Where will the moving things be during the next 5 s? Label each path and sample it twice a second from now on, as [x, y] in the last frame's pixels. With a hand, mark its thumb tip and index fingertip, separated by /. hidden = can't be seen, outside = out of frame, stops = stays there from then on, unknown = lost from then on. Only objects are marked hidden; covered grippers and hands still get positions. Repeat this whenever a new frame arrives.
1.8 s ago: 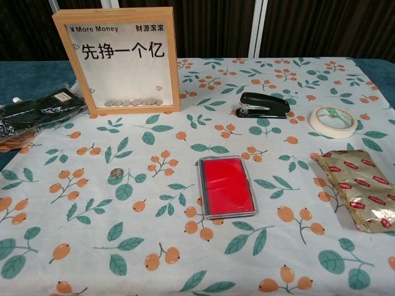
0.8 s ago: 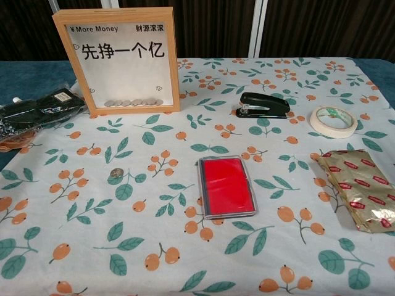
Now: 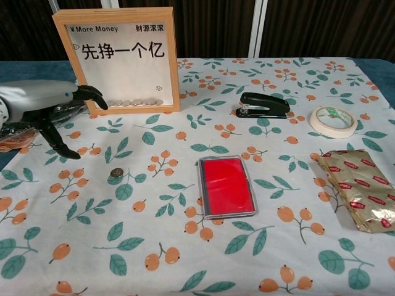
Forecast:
silver coin: [117, 173] [117, 173] [117, 173] [117, 173] [117, 172] [116, 171] [115, 171] [116, 169] [116, 163] [114, 152] [116, 94]
left robot hand: [78, 157]/[106, 108] [99, 163]/[124, 118] [106, 170]/[131, 128] [111, 171]/[136, 130] [117, 175]/[137, 135] [116, 176]/[132, 146] [116, 177]/[127, 157] [117, 176]/[122, 164] [118, 169]/[119, 163] [117, 157]/[118, 152] [120, 101]/[121, 96]

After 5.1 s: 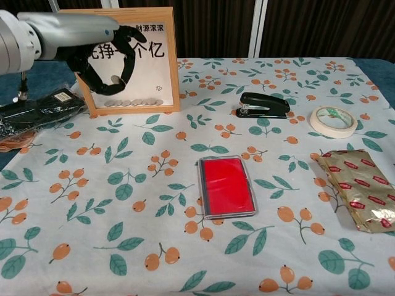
silver coin: [116, 80] [112, 12] hidden hidden hidden hidden hidden hidden hidden hidden hidden
left robot hand: [120, 88]/[122, 83] [120, 21]/[122, 15] outside outside outside outside [115, 3]/[117, 0] [116, 7]/[118, 1] [119, 9]/[119, 2] stops

